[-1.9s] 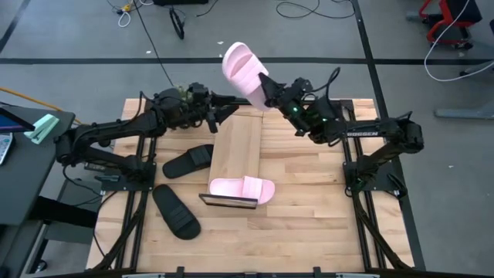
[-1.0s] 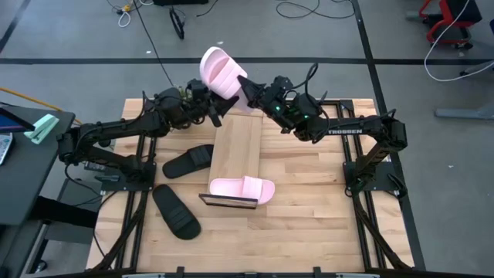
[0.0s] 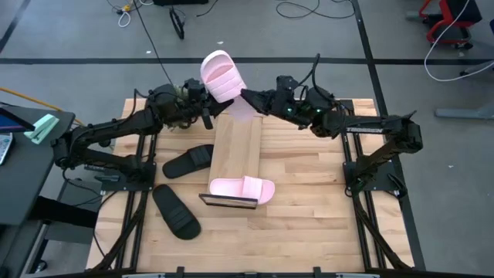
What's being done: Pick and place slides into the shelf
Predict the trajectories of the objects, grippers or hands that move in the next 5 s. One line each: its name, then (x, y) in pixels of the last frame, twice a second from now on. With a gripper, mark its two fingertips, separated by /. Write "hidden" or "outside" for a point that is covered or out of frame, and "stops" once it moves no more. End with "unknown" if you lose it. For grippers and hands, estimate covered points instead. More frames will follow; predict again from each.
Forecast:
pink slide sandal: (228, 86) (223, 107) (218, 129) (213, 145) (218, 145) (218, 151) (219, 152) (220, 151) (223, 151) (231, 150) (242, 146)
robot's left gripper: (231, 95)/(232, 97) (226, 114)/(226, 117) (214, 140)/(212, 141) (207, 152)/(206, 154) (210, 147)/(209, 150) (210, 152)/(208, 155) (212, 152)/(210, 155) (213, 151)/(211, 155) (214, 149)/(212, 153) (211, 136)/(209, 142) (218, 104)/(217, 110)
robot's right gripper: (243, 90)/(240, 91) (264, 110)/(264, 106) (265, 123)/(267, 117) (264, 122)/(266, 116) (253, 128)/(257, 120) (246, 134)/(250, 126) (244, 143)/(247, 134) (241, 149)/(243, 140) (240, 145)/(241, 144) (248, 147)/(248, 145) (259, 141)/(260, 141)

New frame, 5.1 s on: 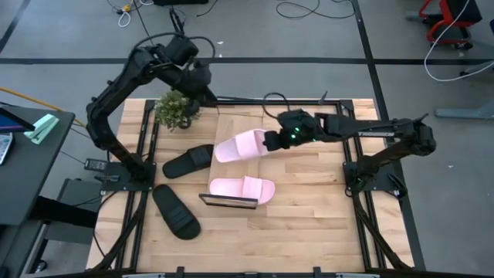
pink slide sandal: (244, 145) (250, 150) (253, 156) (249, 158) (248, 158) (248, 158) (247, 158) (245, 159) (243, 164) stops
robot's left gripper: (217, 102)/(216, 108) (216, 98)/(216, 104) (227, 94)/(226, 99) (232, 111)/(230, 116) (218, 118)/(218, 121) stops
robot's right gripper: (264, 143)/(265, 143) (271, 152)/(271, 153) (272, 153)/(272, 153) (269, 162)/(269, 162) (268, 161)/(268, 161) (268, 161)/(268, 162) (268, 161)/(268, 161) (265, 162)/(266, 162) (264, 168)/(264, 169) stops

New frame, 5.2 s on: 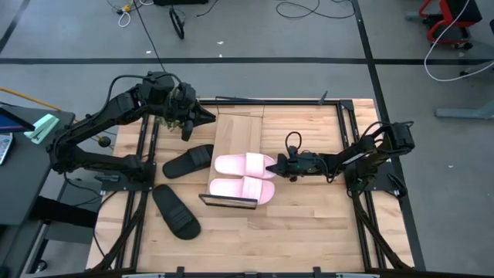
robot's left gripper: (216, 117)/(216, 120) (216, 117)/(216, 120) (216, 116)/(216, 119) (216, 116)/(216, 119) (211, 118)/(211, 121) (201, 138)/(202, 138) (184, 153)/(184, 153) (187, 159)/(190, 158) (188, 157)/(195, 154) stops
robot's right gripper: (266, 170)/(266, 170) (265, 170)/(267, 172) (264, 170)/(268, 173) (267, 169)/(272, 173) (286, 168)/(293, 171) (294, 161)/(300, 164) stops

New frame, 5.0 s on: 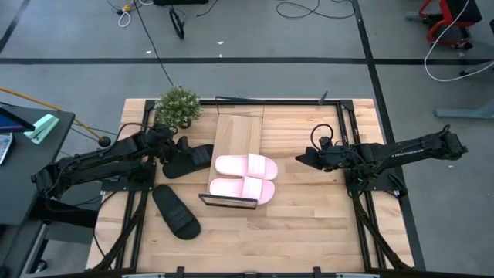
black slide sandal: (190, 161) (190, 161) (190, 161) (190, 161) (189, 160) (188, 160) (180, 158) (165, 142) (168, 118) (181, 103) (200, 99)
robot's left gripper: (189, 156)/(196, 151) (191, 155)/(197, 149) (192, 156)/(197, 152) (196, 158)/(202, 154) (196, 157)/(202, 154) (198, 154)/(198, 154) (191, 155)/(191, 155) (183, 143)/(183, 143) (182, 122)/(182, 123) (186, 111)/(186, 111) (208, 115)/(208, 116)
robot's right gripper: (295, 158)/(301, 161) (295, 157)/(301, 160) (295, 157)/(301, 160) (295, 157)/(301, 160) (295, 157)/(301, 160) (295, 158)/(301, 160) (296, 158)/(301, 160) (296, 158)/(301, 160) (294, 158)/(299, 160) (291, 154)/(294, 156) (291, 137)/(293, 137)

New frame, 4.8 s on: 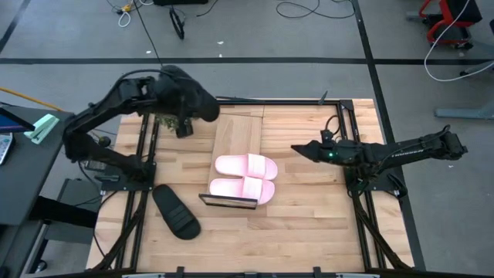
black slide sandal: (189, 94) (215, 107) (219, 113) (219, 116) (218, 120) (218, 123) (220, 123) (222, 123) (223, 124) (224, 127) (224, 128)
robot's left gripper: (198, 110)/(198, 111) (215, 124)/(214, 125) (216, 129)/(216, 129) (212, 139)/(211, 139) (212, 143)/(212, 143) (212, 139)/(212, 139) (217, 139)/(217, 140) (219, 139)/(219, 139) (219, 140)/(219, 141) stops
robot's right gripper: (291, 146)/(293, 148) (288, 122)/(291, 119) (257, 106)/(262, 98) (237, 101)/(244, 90) (232, 108)/(239, 97) (232, 106)/(239, 95) (229, 104)/(236, 93) (226, 98)/(233, 87) (223, 105)/(227, 95) (223, 109)/(225, 101) (224, 107)/(224, 105)

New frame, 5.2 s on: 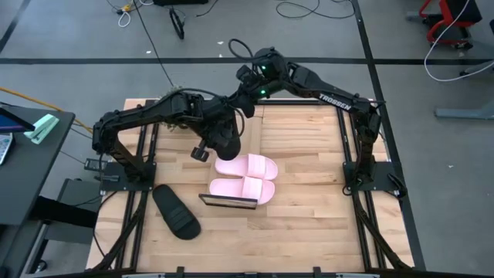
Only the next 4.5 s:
black slide sandal: (224, 128) (224, 120) (224, 112) (227, 115) (233, 113) (241, 110) (251, 112) (247, 118) (241, 126) (235, 133)
robot's left gripper: (223, 141)/(221, 144) (217, 135)/(217, 138) (215, 126)/(214, 130) (222, 100)/(223, 106) (204, 75)/(208, 83) (180, 71)/(186, 76) (180, 82)/(184, 86) (180, 79)/(184, 83) (180, 77)/(184, 81) (181, 74)/(185, 78)
robot's right gripper: (224, 107)/(225, 104) (227, 96)/(228, 94) (232, 87)/(234, 85) (233, 92)/(235, 90) (239, 88)/(241, 86) (244, 83)/(247, 82) (257, 92)/(261, 91) (254, 103)/(256, 103) (278, 116)/(279, 117) (261, 130)/(261, 132)

